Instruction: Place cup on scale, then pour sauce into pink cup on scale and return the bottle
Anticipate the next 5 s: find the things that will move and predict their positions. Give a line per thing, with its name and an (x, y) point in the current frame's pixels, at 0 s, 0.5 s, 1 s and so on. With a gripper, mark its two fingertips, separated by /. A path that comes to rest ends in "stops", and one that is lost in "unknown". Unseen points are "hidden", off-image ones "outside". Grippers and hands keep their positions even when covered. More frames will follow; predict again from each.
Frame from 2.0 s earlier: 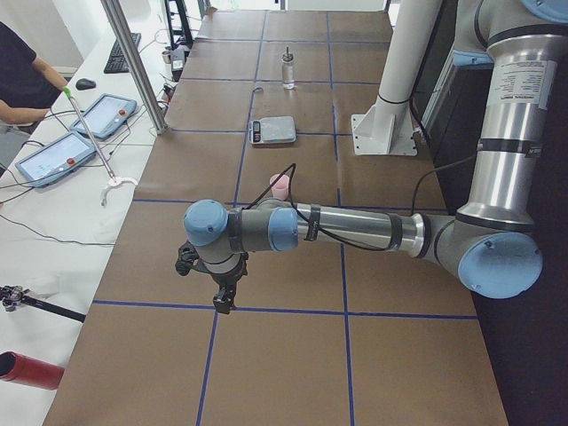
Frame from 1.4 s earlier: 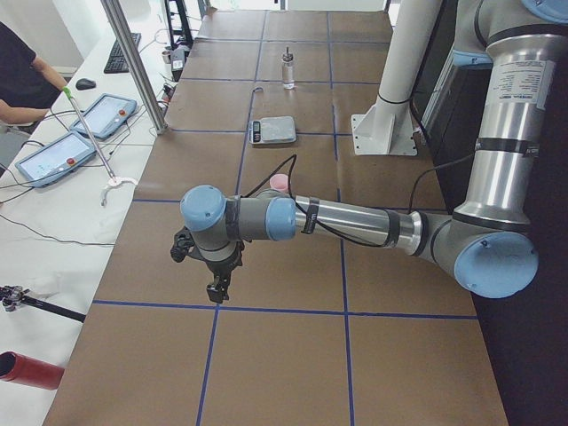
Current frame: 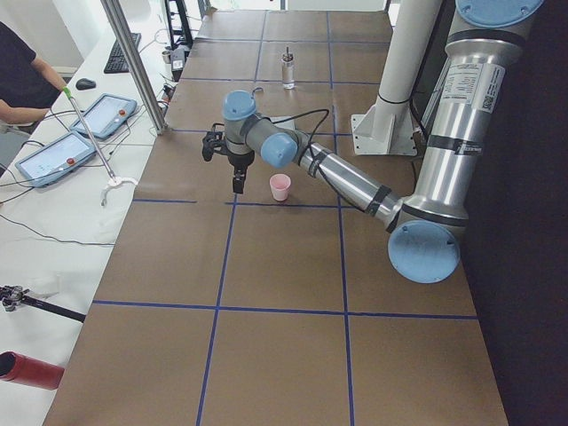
pink cup: (280, 186) (280, 186) (280, 186) (280, 186) (280, 186) (280, 186) (276, 176) (271, 140) (269, 118) (272, 118) (274, 118)
robot's left gripper: (239, 191)/(244, 168) (266, 204)/(266, 181) (276, 201)/(274, 180) (279, 198)/(277, 178) (281, 201)/(280, 182) (281, 197)/(280, 185) (279, 185)/(279, 184) (272, 145)/(272, 144) (276, 120)/(275, 120) stops

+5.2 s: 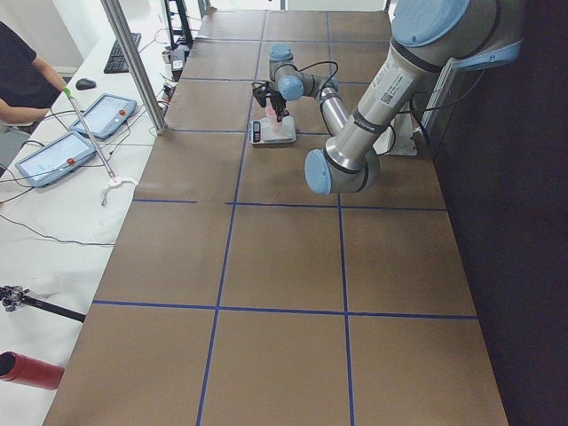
robot's left gripper: (280, 122)/(280, 122) (281, 125)/(279, 122) (281, 118)/(273, 106) (278, 106)/(271, 90) (258, 111)/(252, 92) (237, 139)/(236, 120) (221, 161)/(225, 142) (218, 165)/(223, 146) (217, 165)/(222, 146) (216, 169)/(221, 149) (216, 170)/(221, 151)
robot's right gripper: (271, 2)/outside (271, 2)/outside (271, 2)/outside outside (284, 4)/(286, 1) (296, 20)/(300, 16) (305, 39)/(307, 31) (303, 49)/(304, 40) (298, 63)/(298, 53) (295, 70)/(296, 61) (294, 76)/(295, 66)

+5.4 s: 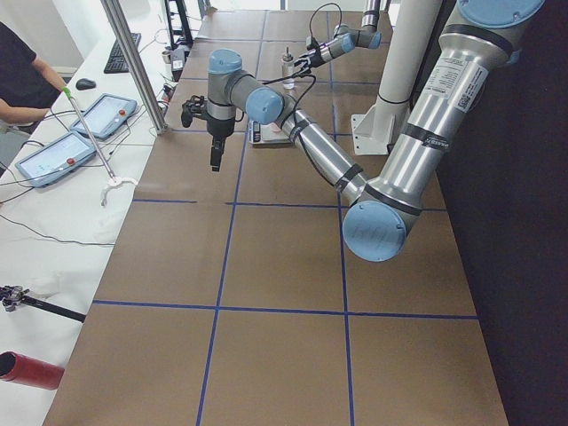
clear glass sauce bottle: (288, 70) (288, 70) (288, 70) (286, 69) (283, 67) (279, 65) (275, 62) (272, 62) (270, 66) (268, 72) (267, 78)
robot's left gripper: (216, 171)/(221, 152) (216, 170)/(220, 151) (216, 170)/(220, 151) (217, 169)/(222, 149) (218, 168)/(222, 149) (219, 170)/(222, 151) (214, 179)/(220, 159) (202, 205)/(213, 185) (205, 236)/(221, 214) (207, 244)/(223, 222) (206, 248)/(222, 226)
robot's right gripper: (293, 77)/(293, 67) (289, 79)/(290, 68) (286, 78)/(288, 68) (282, 80)/(284, 70) (279, 75)/(280, 69) (275, 72)/(274, 64) (271, 73)/(269, 62) (266, 72)/(263, 58) (264, 73)/(261, 58) (262, 82)/(259, 68) (261, 84)/(258, 72)

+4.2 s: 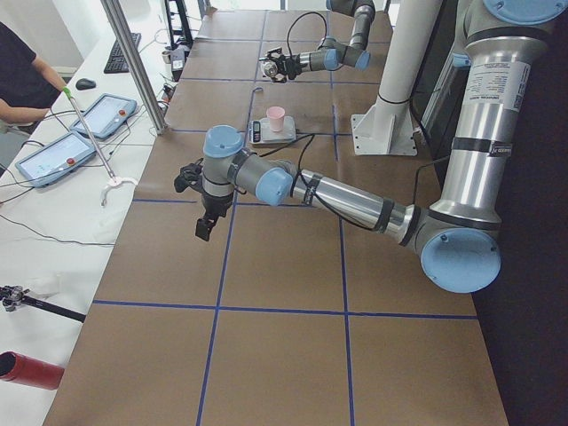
clear glass sauce bottle: (269, 69) (268, 75) (266, 80) (266, 84) (268, 84) (270, 84) (272, 84) (271, 84) (270, 80) (270, 75) (272, 68)
robot's left gripper: (206, 239)/(222, 218) (207, 246)/(223, 224) (205, 251)/(221, 229) (203, 256)/(219, 234) (202, 257)/(218, 234) (201, 257)/(217, 234) (201, 256)/(217, 234) (200, 255)/(216, 232) (200, 254)/(216, 232) (200, 253)/(216, 231) (198, 248)/(215, 226)
robot's right gripper: (263, 77)/(260, 63) (262, 84)/(259, 70) (260, 85)/(257, 72) (261, 84)/(258, 73) (261, 80)/(259, 71) (262, 77)/(260, 68) (264, 81)/(262, 70) (265, 86)/(263, 74) (266, 91)/(264, 77) (266, 83)/(264, 71) (268, 68)/(269, 60)

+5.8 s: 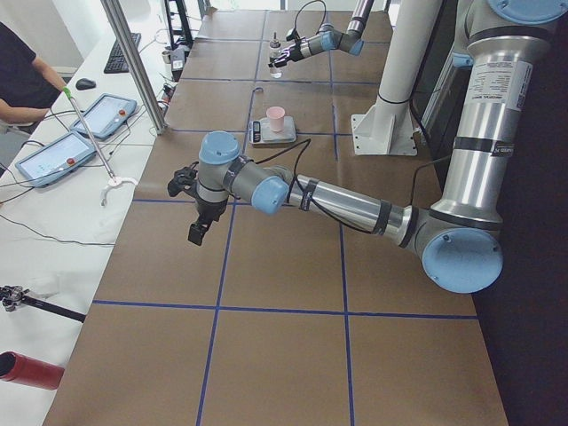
robot's right gripper: (270, 66)/(273, 60) (271, 69)/(274, 63) (273, 73)/(275, 66) (274, 75)/(276, 68) (274, 75)/(277, 67) (276, 75)/(280, 66) (283, 69)/(286, 61) (289, 67)/(292, 58) (307, 64)/(309, 54) (306, 43)/(307, 33) (285, 14)/(282, 7)

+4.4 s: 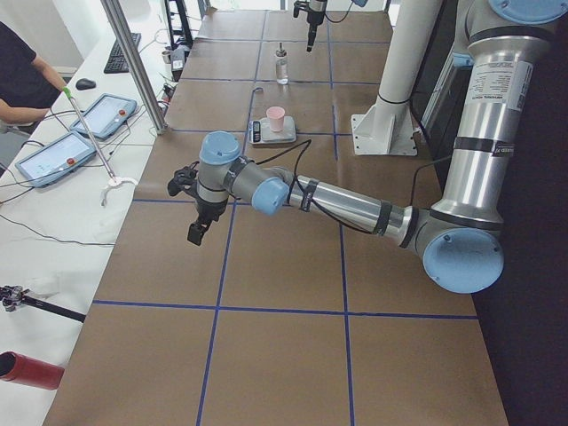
robot's left gripper: (197, 243)/(214, 221) (198, 248)/(215, 226) (204, 257)/(220, 234) (209, 276)/(225, 251) (222, 312)/(238, 283) (232, 319)/(246, 289) (236, 317)/(249, 287) stops
robot's right gripper: (309, 50)/(310, 40) (291, 20)/(289, 13) (278, 4)/outside (282, 6)/outside stops

